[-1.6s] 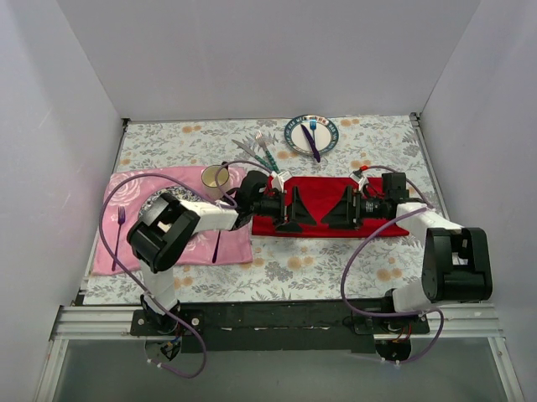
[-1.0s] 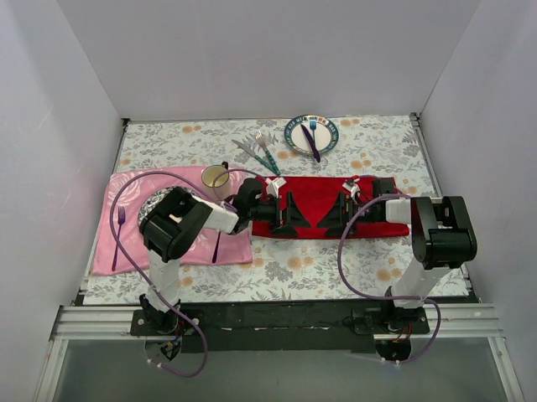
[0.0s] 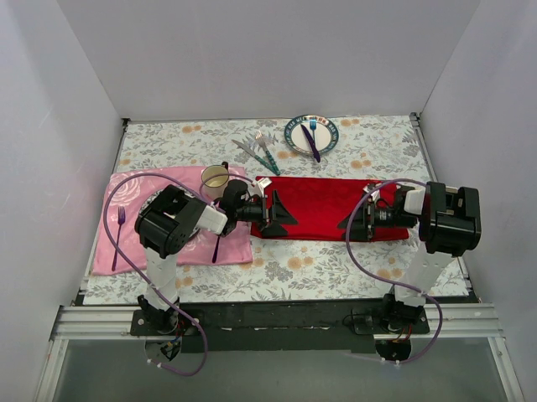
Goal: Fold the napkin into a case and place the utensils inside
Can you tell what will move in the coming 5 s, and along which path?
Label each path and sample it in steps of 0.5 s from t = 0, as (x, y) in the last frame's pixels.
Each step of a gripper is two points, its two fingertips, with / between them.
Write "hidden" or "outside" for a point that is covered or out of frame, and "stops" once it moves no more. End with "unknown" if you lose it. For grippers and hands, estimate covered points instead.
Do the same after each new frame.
robot's left gripper: (287, 233)/(297, 223) (286, 233)/(297, 222) (285, 233)/(295, 222) (278, 234)/(289, 223) (286, 217)/(299, 214) (276, 220)/(293, 227) (271, 218)/(281, 222) (259, 199)/(271, 203) (257, 199)/(267, 201) (258, 204)/(266, 205) (254, 204)/(263, 205)
robot's right gripper: (337, 226)/(342, 236) (357, 222)/(361, 235) (371, 222)/(374, 236) (372, 221)/(375, 236) (369, 213)/(376, 219) (371, 198)/(373, 197) (370, 219)/(370, 219) (370, 228)/(370, 228) (376, 230)/(376, 230) (381, 218)/(381, 218) (397, 220)/(397, 220)

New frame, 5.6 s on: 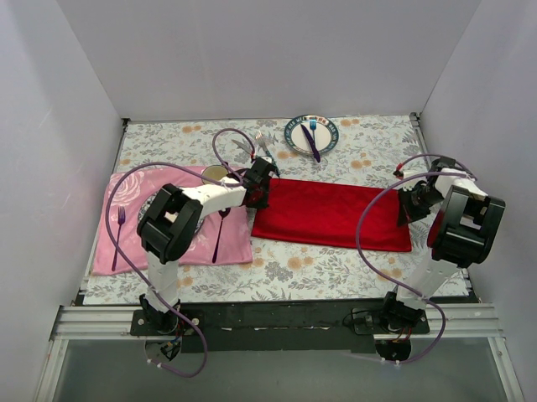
red cloth napkin: (331, 214) (331, 214) (331, 213) (330, 213) (329, 214) (328, 214) (328, 214) (328, 214) (334, 215) (346, 216) (363, 217)
robot's left gripper: (258, 205)/(261, 205) (257, 204)/(259, 205) (270, 196)/(271, 197) (289, 198)/(290, 198) (245, 208)/(262, 208) (248, 207)/(260, 207) (251, 205)/(260, 205) (258, 204)/(260, 204) (266, 205)/(268, 205) (310, 191)/(312, 191) (346, 208)/(347, 208)

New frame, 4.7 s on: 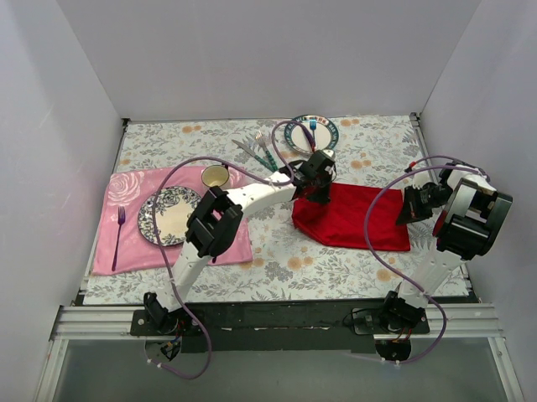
red cloth napkin: (352, 216) (373, 217) (379, 218) (357, 217) (337, 214) (322, 211) (336, 213) (343, 215) (341, 215) (335, 215) (334, 216)
robot's left gripper: (328, 202)/(329, 202) (363, 206)/(365, 206) (364, 206)/(366, 206) (313, 197)/(315, 197) (262, 185)/(264, 185) (275, 180)/(277, 180) (329, 189)/(331, 188) (362, 199)/(364, 199) (341, 208)/(354, 203) (285, 199)/(300, 200) (277, 222)/(291, 228)
robot's right gripper: (397, 224)/(397, 224) (396, 222)/(396, 222) (397, 223)/(397, 223) (383, 222)/(383, 222) (385, 211)/(385, 211) (386, 212)/(387, 212) (380, 222)/(380, 222) (377, 223)/(377, 223) (375, 224)/(375, 224) (365, 235)/(365, 235) (383, 185)/(387, 185)

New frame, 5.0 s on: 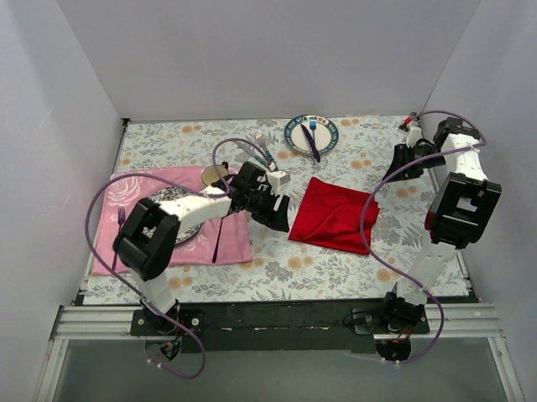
red cloth napkin: (334, 216) (333, 217) (330, 224) (318, 228) (312, 225) (312, 225) (312, 226) (304, 231) (300, 231) stops
robot's left gripper: (276, 223)/(289, 230) (290, 242)/(298, 257) (282, 235)/(293, 245) (277, 197)/(289, 204) (278, 190)/(286, 206) (318, 203)/(324, 221) (323, 208)/(330, 223) (288, 216)/(294, 230) (249, 223)/(253, 241) (272, 238)/(271, 252) (308, 262)/(304, 277)
robot's right gripper: (382, 181)/(387, 181) (356, 181)/(366, 180) (350, 215)/(358, 215) (337, 241)/(344, 241) (351, 223)/(353, 223) (344, 210)/(344, 210) (345, 210)/(345, 210) (347, 212)/(347, 212) (345, 210)/(345, 210) (332, 211)/(332, 211) (332, 220)/(332, 220)

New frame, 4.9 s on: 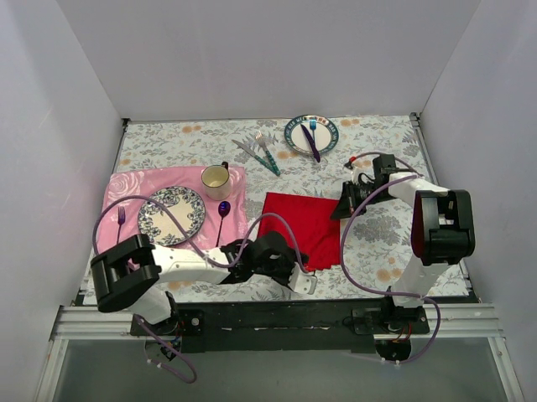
robot's left gripper: (306, 259)/(302, 275) (317, 260)/(314, 274) (321, 263)/(320, 269) (326, 261)/(326, 263) (329, 257)/(329, 259) (328, 249)/(328, 259) (299, 233)/(301, 245) (284, 241)/(285, 252) stops
robot's right gripper: (331, 218)/(331, 218) (344, 234)/(345, 234) (343, 241)/(345, 242) (341, 243)/(344, 245) (341, 244)/(342, 245) (341, 245)/(342, 246) (339, 233)/(343, 235) (349, 238)/(354, 226) (339, 262)/(337, 252) (334, 266)/(332, 260) (335, 261)/(334, 257)

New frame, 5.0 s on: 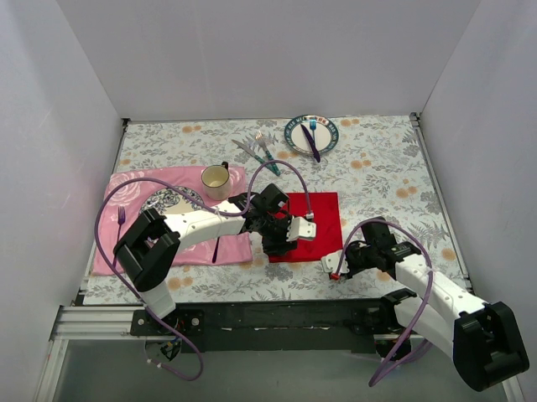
robot's left gripper: (286, 242)/(285, 255) (286, 241)/(286, 254) (286, 241)/(285, 253) (286, 245)/(285, 258) (282, 252)/(282, 255) (279, 252)/(279, 253) (278, 252)/(277, 254) (280, 246)/(279, 257) (293, 234)/(295, 248) (282, 225)/(287, 242) (281, 217)/(288, 230)
robot's right gripper: (335, 262)/(334, 258) (334, 258)/(333, 256) (333, 256)/(333, 256) (333, 250)/(333, 250) (333, 250)/(333, 250) (333, 249)/(333, 249) (335, 249)/(335, 249) (335, 250)/(335, 250) (335, 248)/(335, 248) (336, 246)/(336, 246) (336, 251)/(336, 251)

